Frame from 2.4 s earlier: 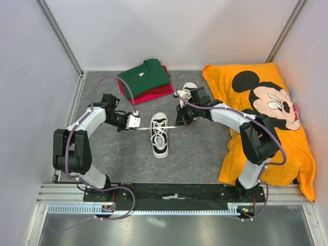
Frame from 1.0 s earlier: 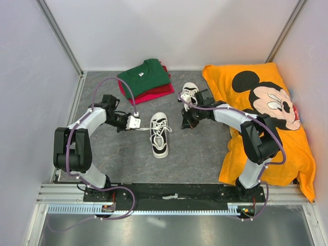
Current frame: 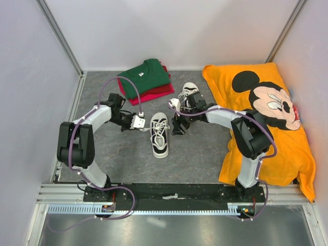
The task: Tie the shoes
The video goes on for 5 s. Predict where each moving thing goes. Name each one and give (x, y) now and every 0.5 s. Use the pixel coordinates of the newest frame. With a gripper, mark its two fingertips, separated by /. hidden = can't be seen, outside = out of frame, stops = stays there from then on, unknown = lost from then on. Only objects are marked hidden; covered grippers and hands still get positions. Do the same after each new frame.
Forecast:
robot's left gripper: (139, 129)/(139, 129) (140, 128)/(140, 128) (139, 127)/(139, 127) (137, 128)/(137, 128) (137, 128)/(137, 128) (140, 123)/(140, 128) (152, 119)/(151, 125) (152, 123)/(152, 123) stops
robot's right gripper: (172, 134)/(175, 125) (167, 132)/(169, 125) (172, 129)/(172, 129) (176, 129)/(176, 129) (177, 129)/(177, 129) (173, 124)/(173, 124) (173, 125)/(173, 125) (173, 128)/(174, 122) (171, 130)/(171, 126) (168, 133)/(168, 130) (168, 131)/(168, 127)

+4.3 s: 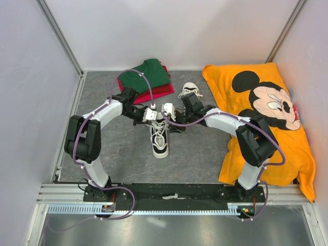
robot's left gripper: (151, 124)/(151, 124) (151, 124)/(151, 124) (152, 123)/(152, 123) (143, 120)/(143, 120) (139, 118)/(139, 118) (140, 123)/(140, 127) (147, 126)/(146, 131) (151, 123)/(149, 130) (150, 125)/(150, 128) (146, 128)/(146, 128) (148, 129)/(148, 131)
robot's right gripper: (168, 132)/(168, 128) (168, 132)/(168, 127) (167, 130)/(167, 130) (168, 130)/(168, 130) (169, 131)/(169, 131) (172, 134)/(173, 124) (167, 130)/(167, 119) (167, 125)/(167, 125) (168, 126)/(168, 126) (172, 128)/(172, 128) (172, 130)/(172, 127)

